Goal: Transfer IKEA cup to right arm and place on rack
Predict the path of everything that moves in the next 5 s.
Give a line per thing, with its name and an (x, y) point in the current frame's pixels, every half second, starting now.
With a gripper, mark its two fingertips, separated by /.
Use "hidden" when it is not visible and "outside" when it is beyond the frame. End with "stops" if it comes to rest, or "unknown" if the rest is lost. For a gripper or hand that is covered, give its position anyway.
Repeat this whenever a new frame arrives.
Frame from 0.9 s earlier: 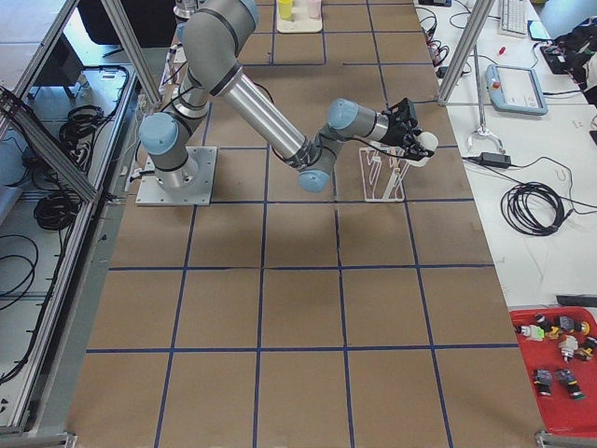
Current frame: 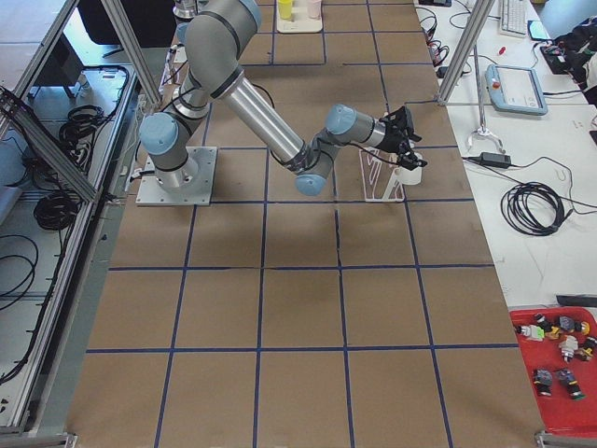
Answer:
robot's right gripper: (422, 141)/(426, 163) (425, 133)/(430, 156) (423, 116)/(428, 140) (397, 107)/(398, 132) (364, 96)/(363, 121) (339, 86)/(336, 109) (316, 72)/(314, 92) (312, 57)/(311, 76) stops

